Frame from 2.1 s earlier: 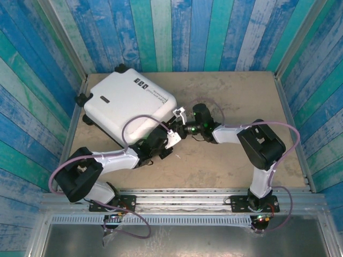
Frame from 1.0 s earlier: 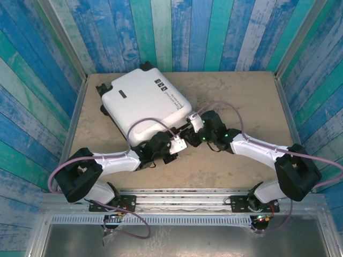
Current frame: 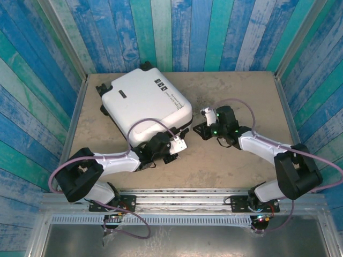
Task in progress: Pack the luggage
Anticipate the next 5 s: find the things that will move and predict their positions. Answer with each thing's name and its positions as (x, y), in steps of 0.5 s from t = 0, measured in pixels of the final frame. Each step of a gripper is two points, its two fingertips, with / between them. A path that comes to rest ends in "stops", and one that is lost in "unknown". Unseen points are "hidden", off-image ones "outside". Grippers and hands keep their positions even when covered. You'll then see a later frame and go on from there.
white hard-shell suitcase: (145, 107) (148, 108) (150, 109) (151, 109) (150, 109) (147, 108) (153, 108) (156, 108) stops
robot's left gripper: (180, 147)/(181, 149) (182, 149)/(183, 151) (183, 148)/(185, 150) (185, 148)/(186, 150) (186, 146)/(187, 148) (185, 143)/(186, 145) (187, 145)/(188, 148) (191, 142)/(197, 160) (185, 126)/(194, 146) (154, 106)/(173, 113) (149, 106)/(169, 110)
robot's right gripper: (194, 129)/(196, 128) (190, 130)/(192, 130) (191, 130)/(192, 130) (187, 133)/(188, 132) (185, 131)/(186, 130) (180, 130)/(181, 130) (179, 138)/(184, 134) (192, 133)/(201, 130) (199, 136)/(207, 132) (184, 146)/(190, 140) (182, 141)/(188, 136)

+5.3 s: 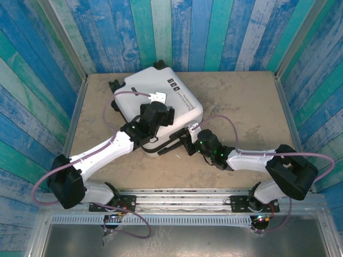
robot's left gripper: (152, 106)/(171, 109) (153, 105)/(173, 109) (155, 105)/(175, 109) (156, 105)/(176, 109) (158, 105)/(176, 108) (159, 103)/(178, 106) stops
robot's right gripper: (180, 138)/(186, 135) (181, 136)/(184, 134) (181, 137)/(181, 137) (182, 137)/(182, 137) (185, 136)/(185, 136) (189, 135)/(189, 135) (201, 129)/(201, 129) (199, 134)/(206, 130) (190, 137)/(198, 131) (190, 130)/(195, 127) (190, 133)/(190, 133)

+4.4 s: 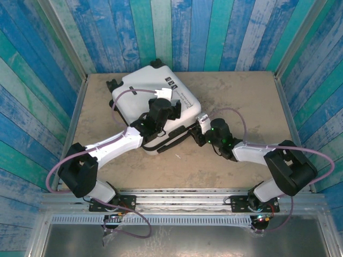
robot's left gripper: (161, 102)/(179, 105) (161, 102)/(179, 104) (161, 102)/(179, 105) (161, 102)/(179, 105) (161, 102)/(179, 105) (152, 115)/(171, 120) (179, 149)/(193, 162) (178, 140)/(193, 150) (181, 137)/(194, 146) (183, 136)/(189, 141) (183, 141)/(184, 142)
robot's right gripper: (189, 131)/(195, 127) (190, 133)/(190, 133) (192, 132)/(192, 132) (197, 129)/(197, 129) (201, 127)/(201, 127) (203, 124)/(203, 124) (207, 120)/(207, 120) (207, 119)/(207, 119) (207, 119)/(207, 119) stops

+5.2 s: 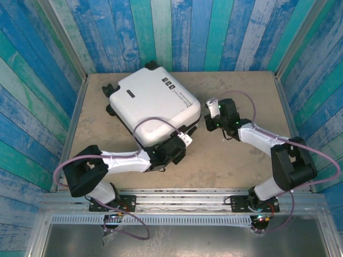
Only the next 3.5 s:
white hard-shell suitcase: (153, 109) (154, 109) (154, 109) (159, 115) stops
robot's left gripper: (180, 146)/(181, 148) (181, 149)/(182, 150) (183, 149)/(184, 150) (189, 151)/(194, 170) (137, 104)/(161, 112) (91, 137)/(109, 128) (102, 122)/(119, 118) (102, 120)/(120, 116)
robot's right gripper: (206, 117)/(206, 117) (203, 115)/(203, 115) (202, 114)/(202, 114) (226, 98)/(238, 96) (236, 117)/(257, 115) (228, 119)/(246, 116) (228, 117)/(246, 114) (232, 119)/(251, 117)

